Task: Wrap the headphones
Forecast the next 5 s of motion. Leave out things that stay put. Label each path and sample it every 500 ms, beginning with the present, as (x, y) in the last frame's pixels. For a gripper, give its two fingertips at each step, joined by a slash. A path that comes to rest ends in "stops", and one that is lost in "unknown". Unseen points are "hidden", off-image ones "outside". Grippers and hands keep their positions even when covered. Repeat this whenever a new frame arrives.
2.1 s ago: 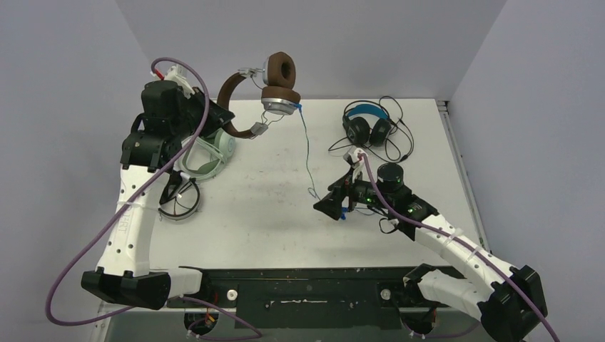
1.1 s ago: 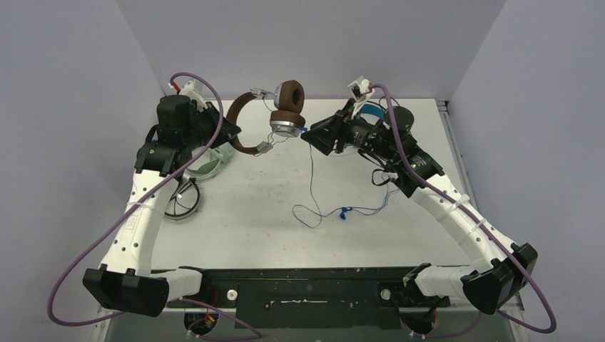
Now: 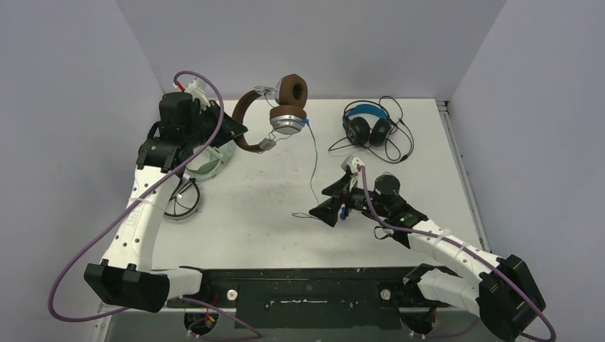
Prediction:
brown headphones with blue cable: (274, 112) (281, 104) (305, 154) (318, 213) (299, 194) (284, 176) (301, 189) (308, 217) (302, 206) (295, 179) (285, 144)
robot's left gripper: (245, 129)/(247, 128) (259, 126)/(260, 125) (292, 153)/(293, 153) (293, 185)/(295, 187) (266, 170)/(268, 172) (256, 160)/(258, 161) (275, 168)/(277, 169) (285, 188)/(286, 190) (273, 183)/(275, 185) (262, 161)/(264, 162) (247, 147)/(250, 146)
robot's right gripper: (309, 211)/(321, 191) (298, 209)/(303, 201) (305, 188)/(305, 187) (316, 165)/(316, 164) (322, 175)/(323, 174) (322, 180)/(322, 179) (334, 158)/(334, 158) (344, 143)/(344, 143) (355, 143)/(356, 143) (340, 154)/(340, 154) (304, 194)/(305, 193)

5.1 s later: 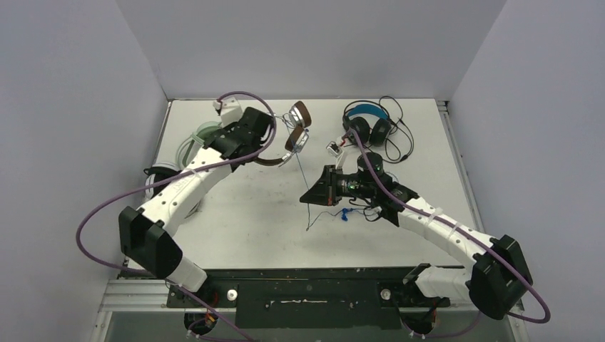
brown headphones with blue cable: (283, 134) (286, 131) (291, 128) (294, 126) (296, 126) (299, 131) (301, 163) (300, 185) (300, 211) (303, 225) (296, 221)
robot's left gripper: (245, 148)/(247, 147) (251, 147)/(253, 146) (256, 144)/(258, 143) (258, 140)/(260, 140) (259, 142)/(262, 141) (263, 144)/(265, 143) (269, 162)/(271, 162) (272, 176)/(274, 176) (277, 186)/(278, 188) (280, 198)/(281, 199) (271, 193)/(273, 195)
robot's right gripper: (301, 199)/(301, 198) (300, 194)/(301, 193) (295, 201)/(301, 193) (293, 209)/(304, 190) (294, 203)/(306, 187) (302, 195)/(303, 194) (315, 186)/(316, 185) (327, 166)/(328, 165) (342, 161)/(342, 161) (343, 154)/(344, 154) (349, 144)/(350, 143)

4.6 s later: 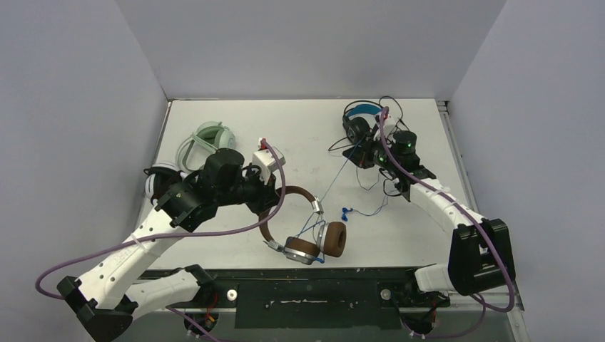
brown headphones with blue cable: (303, 228) (293, 219) (289, 207) (288, 199) (298, 177) (297, 158) (291, 145) (289, 139) (287, 130) (290, 123) (299, 135)
robot's left gripper: (281, 198)/(282, 200) (267, 191)/(269, 193) (253, 172)/(255, 174) (254, 172)/(256, 174) (259, 164)/(261, 165) (258, 158)/(260, 158) (255, 156)/(257, 155) (254, 154)/(256, 153) (254, 148)/(256, 147) (253, 141)/(255, 140) (270, 147)/(272, 147)
robot's right gripper: (344, 152)/(345, 152) (349, 142)/(350, 142) (346, 151)/(347, 151) (347, 144)/(348, 143) (338, 143)/(339, 143) (327, 148)/(327, 147) (315, 170)/(316, 169) (300, 187)/(301, 186) (299, 200)/(300, 199) (300, 206)/(301, 206) (309, 194)/(310, 194)

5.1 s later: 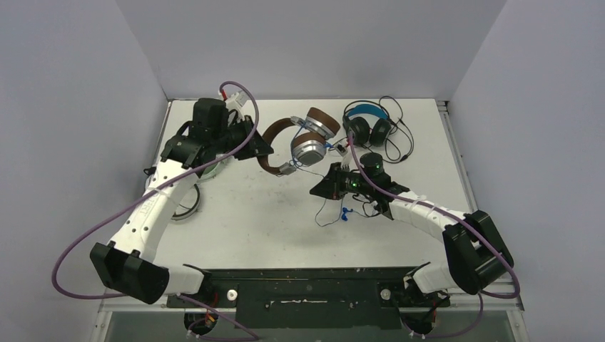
brown headphones with blue cable: (302, 141) (317, 184) (298, 208) (283, 192) (291, 167) (286, 142) (290, 137) (294, 132) (294, 128) (300, 130) (302, 142)
robot's left gripper: (271, 151)/(273, 150) (289, 174)/(291, 175) (271, 182)/(273, 184) (252, 158)/(254, 160) (248, 151)/(251, 151) (246, 149)/(248, 149) (251, 148)/(253, 147) (254, 141)/(257, 140) (253, 139)/(256, 138) (263, 142)/(265, 141) (268, 144)/(270, 144)
robot's right gripper: (310, 191)/(311, 191) (318, 174)/(319, 174) (324, 171)/(325, 171) (315, 183)/(315, 182) (299, 184)/(300, 183) (288, 195)/(290, 193) (296, 201)/(302, 195) (296, 200)/(307, 186) (297, 196)/(306, 186) (304, 190)/(308, 186) (322, 176)/(323, 175)

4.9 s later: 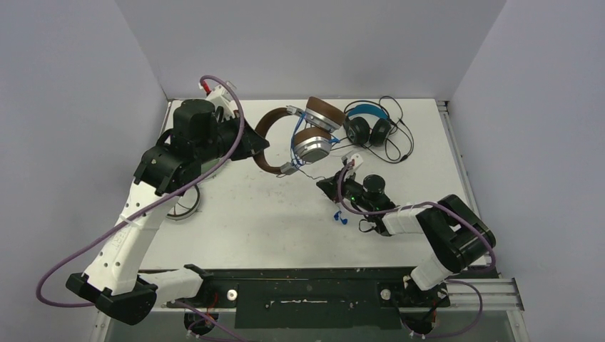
brown headphones with blue cable: (302, 134) (301, 165) (295, 183) (286, 186) (284, 171) (288, 146) (290, 135) (293, 136) (297, 138) stops
robot's left gripper: (266, 143)/(268, 143) (271, 148)/(274, 148) (260, 166)/(263, 167) (249, 166)/(251, 168) (242, 156)/(244, 157) (244, 154)/(247, 153) (251, 149)/(253, 148) (256, 151)/(258, 150) (258, 151)/(261, 150) (258, 150)/(260, 150) (260, 145)/(262, 145)
robot's right gripper: (318, 181)/(319, 181) (338, 166)/(339, 165) (346, 137)/(347, 137) (342, 139)/(342, 139) (329, 152)/(329, 152) (305, 169)/(306, 168) (300, 188)/(301, 187) (301, 186)/(302, 185) (303, 194)/(307, 191) (305, 197)/(312, 193) (309, 215)/(322, 200)

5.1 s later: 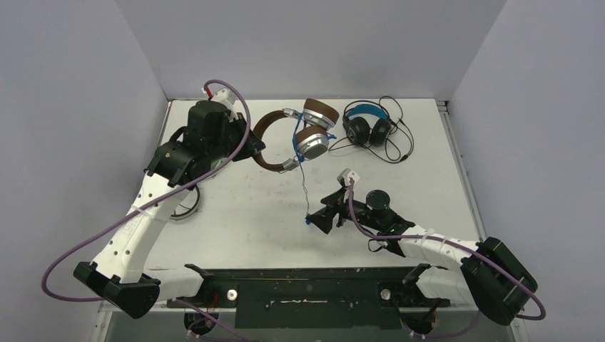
brown headphones with blue cable: (301, 133) (304, 130) (304, 129) (304, 164) (297, 198) (286, 208) (288, 195) (294, 179) (298, 178) (300, 175) (296, 172)
robot's left gripper: (262, 145)/(264, 145) (264, 141)/(266, 141) (264, 140)/(267, 140) (270, 161)/(272, 162) (271, 183)/(273, 185) (256, 178)/(258, 180) (256, 167)/(258, 169) (265, 168)/(268, 168) (273, 178)/(275, 178) (274, 178)/(276, 177) (264, 180)/(267, 179)
robot's right gripper: (307, 217)/(320, 200) (294, 205)/(302, 194) (296, 202)/(296, 201) (317, 183)/(318, 182) (318, 169)/(319, 168) (322, 185)/(322, 185) (309, 181)/(310, 181) (292, 181)/(292, 181) (287, 181)/(290, 181) (284, 177)/(298, 177) (283, 179)/(298, 178)

